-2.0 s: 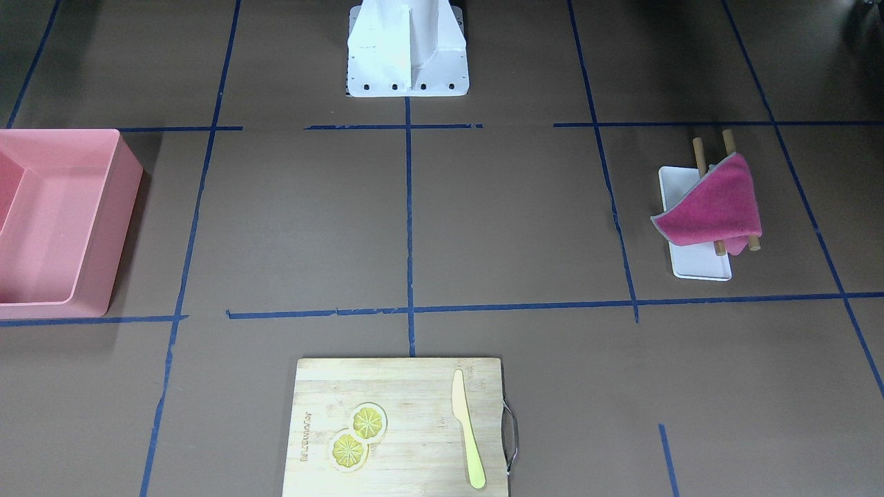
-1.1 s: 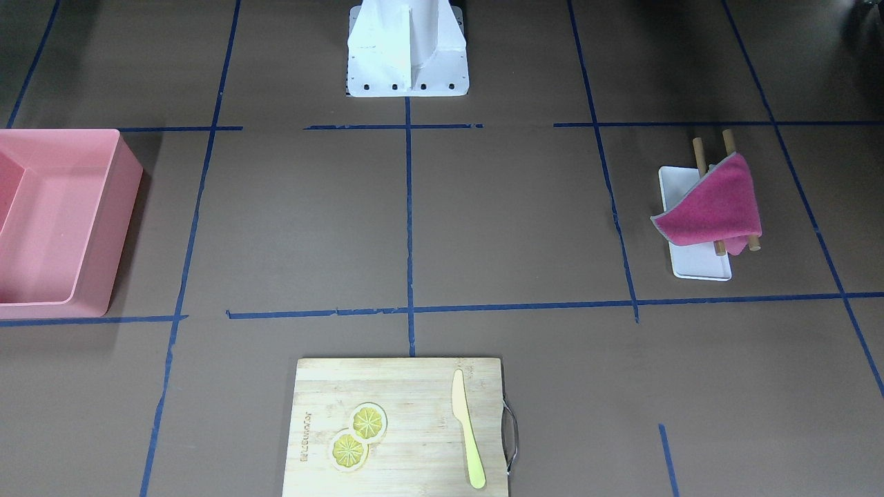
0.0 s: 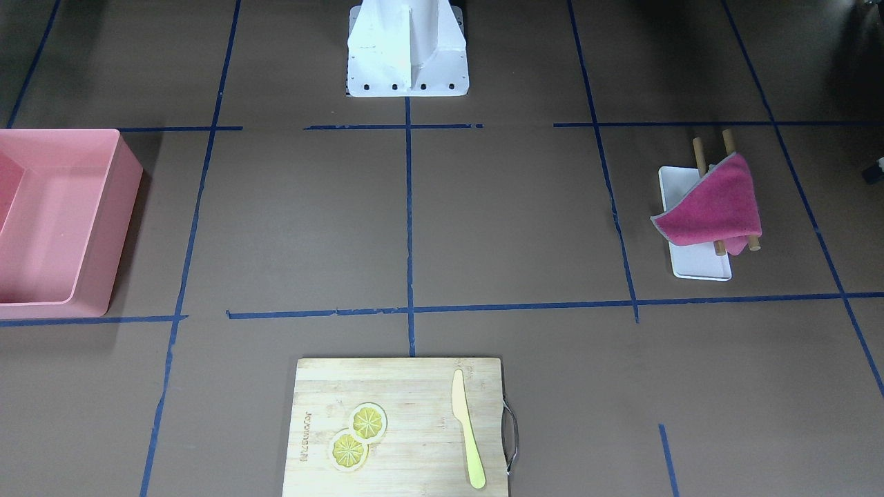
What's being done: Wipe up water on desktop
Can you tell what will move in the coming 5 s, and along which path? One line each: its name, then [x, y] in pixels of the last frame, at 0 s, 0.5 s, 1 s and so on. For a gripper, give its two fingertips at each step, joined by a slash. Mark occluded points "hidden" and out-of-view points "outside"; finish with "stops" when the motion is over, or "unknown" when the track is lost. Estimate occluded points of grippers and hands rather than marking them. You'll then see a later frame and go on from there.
pink cloth: [714, 207] [714, 207] [714, 207] [714, 207] [714, 207] [714, 207] [715, 207] [719, 207] [722, 207] [734, 205] [752, 201]
robot's left gripper: outside/[865, 180] [811, 198]/[772, 187] [779, 199]/[741, 187] [769, 199]/[737, 189] [761, 200]/[738, 193] [757, 199]/[737, 194] [750, 198]/[741, 196] [748, 197]/[746, 196] [747, 196]/[746, 195] [777, 191]/[776, 191] [791, 178]/[789, 178]

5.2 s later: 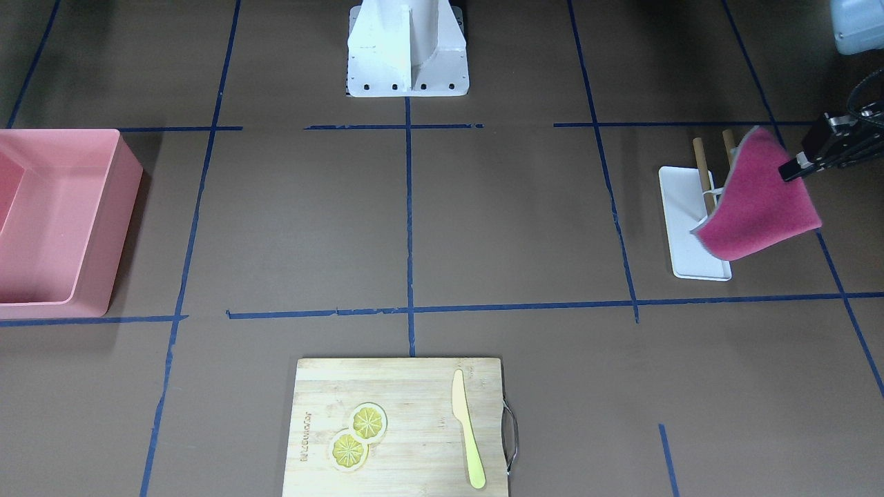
pink cloth: [758, 200] [676, 212] [581, 220] [499, 223] [446, 220] [423, 206] [403, 193] [401, 193] [400, 194] [404, 196] [395, 191]
robot's left gripper: [781, 177]/[780, 177] [701, 186]/[700, 186] [581, 202]/[579, 202] [504, 207]/[503, 208] [447, 200]/[446, 200] [418, 183]/[417, 183] [405, 174]/[403, 174] [401, 174]/[400, 174] [400, 173]/[399, 173] [400, 173]/[398, 173] [409, 169]/[390, 172]
robot's right gripper: outside outside [175, 211]/[114, 242] [331, 166]/[278, 205] [377, 146]/[329, 185] [393, 139]/[347, 177] [399, 135]/[354, 173] [405, 130]/[362, 168] [404, 137]/[369, 167] [391, 154]/[387, 157] [390, 154]/[388, 155]

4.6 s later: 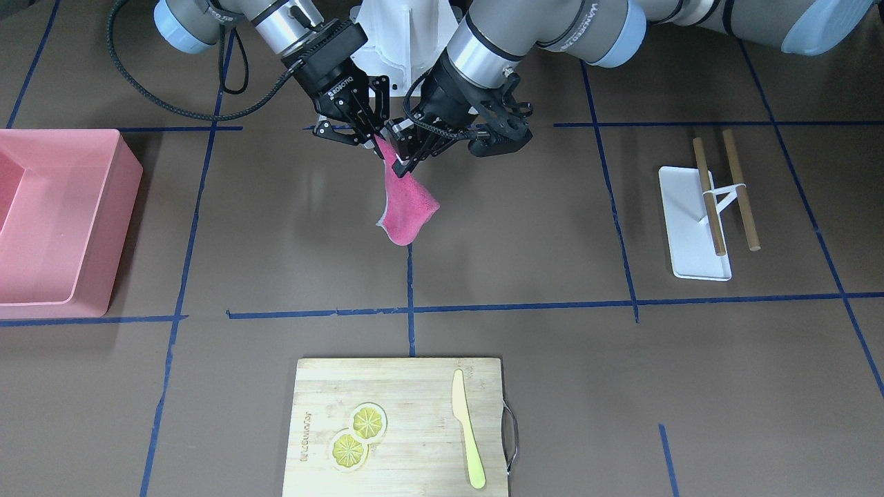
pink cloth: [405, 196] [392, 190] [376, 175] [356, 153] [332, 116] [334, 128] [335, 144] [310, 179] [281, 213] [253, 246] [261, 249]
robot's left gripper: [400, 173]/[398, 173] [413, 168]/[387, 171] [437, 166]/[391, 173] [511, 171]/[465, 184] [598, 153]/[549, 164] [700, 150]/[648, 161] [787, 158]/[729, 166] [832, 155]/[771, 161] [843, 155]/[781, 160] [844, 154]/[782, 160] [855, 153]/[793, 159]
robot's right gripper: [390, 155]/[388, 156] [390, 153]/[388, 154] [383, 146]/[382, 147] [354, 118]/[352, 119] [328, 82]/[326, 83] [329, 103]/[327, 104] [330, 113]/[329, 113] [296, 172]/[294, 172] [264, 233]/[263, 232] [224, 259]/[222, 258] [205, 270]/[203, 270]

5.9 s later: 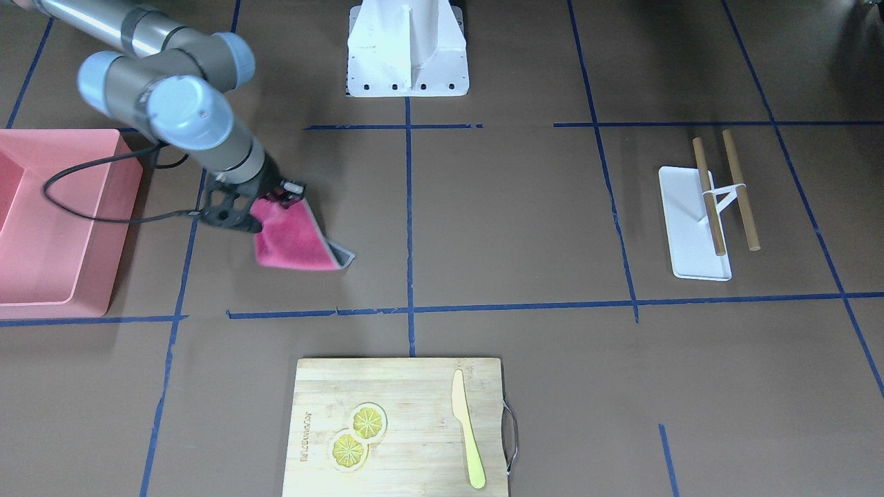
pink cloth: [296, 236] [291, 236] [286, 235] [272, 246] [250, 270] [280, 238] [323, 192] [272, 185] [203, 186] [133, 188] [58, 212]
robot's right gripper: [290, 202]/[288, 202] [320, 151]/[318, 151] [294, 182]/[292, 182] [230, 240]/[228, 240] [217, 253]/[216, 253] [266, 214]/[265, 213] [313, 159]/[312, 158] [303, 153]/[301, 153] [231, 138]/[229, 138] [107, 150]/[105, 150] outside

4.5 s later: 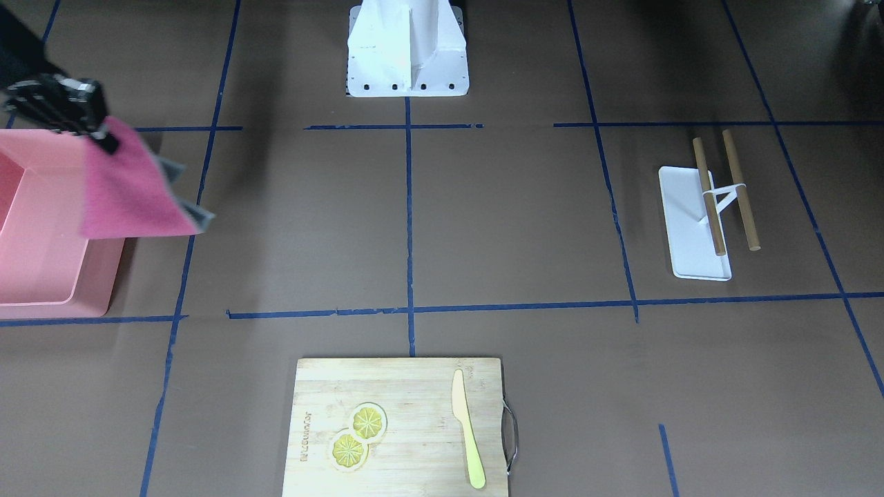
pink cloth: [137, 186] [62, 211] [14, 231] [23, 239] [32, 248] [39, 254] stops
robot's right gripper: [117, 149]/[115, 149] outside outside outside outside outside outside stops

